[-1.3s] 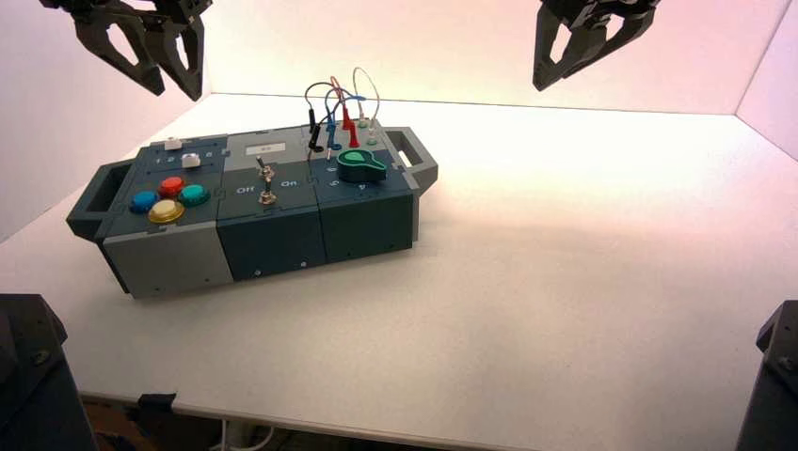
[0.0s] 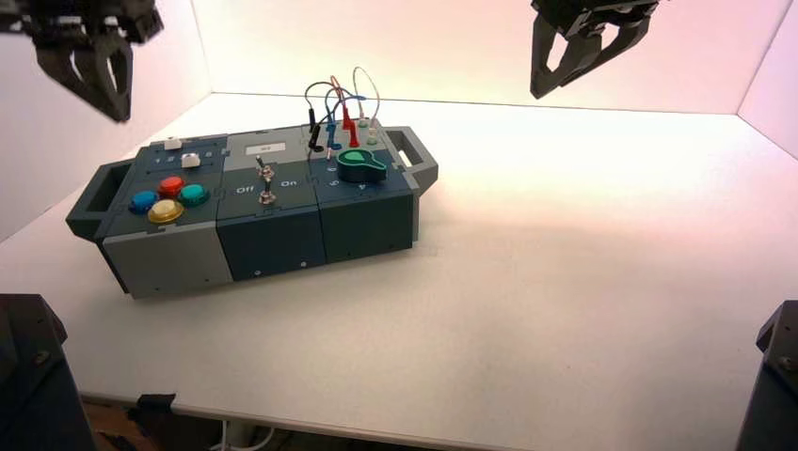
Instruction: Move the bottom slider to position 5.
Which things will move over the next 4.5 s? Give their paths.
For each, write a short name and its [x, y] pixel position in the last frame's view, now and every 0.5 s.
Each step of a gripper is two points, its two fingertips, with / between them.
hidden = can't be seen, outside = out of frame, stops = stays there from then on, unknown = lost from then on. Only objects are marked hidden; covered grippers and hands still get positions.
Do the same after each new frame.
robot's left gripper: [104, 104]/[112, 105] [134, 137]/[134, 137] [159, 142]/[159, 142] [173, 153]/[173, 153] [183, 154]/[183, 154] [184, 152]/[184, 152] [166, 138]/[166, 138] [96, 66]/[153, 70] [31, 31]/[141, 37] [43, 59]/[151, 67]

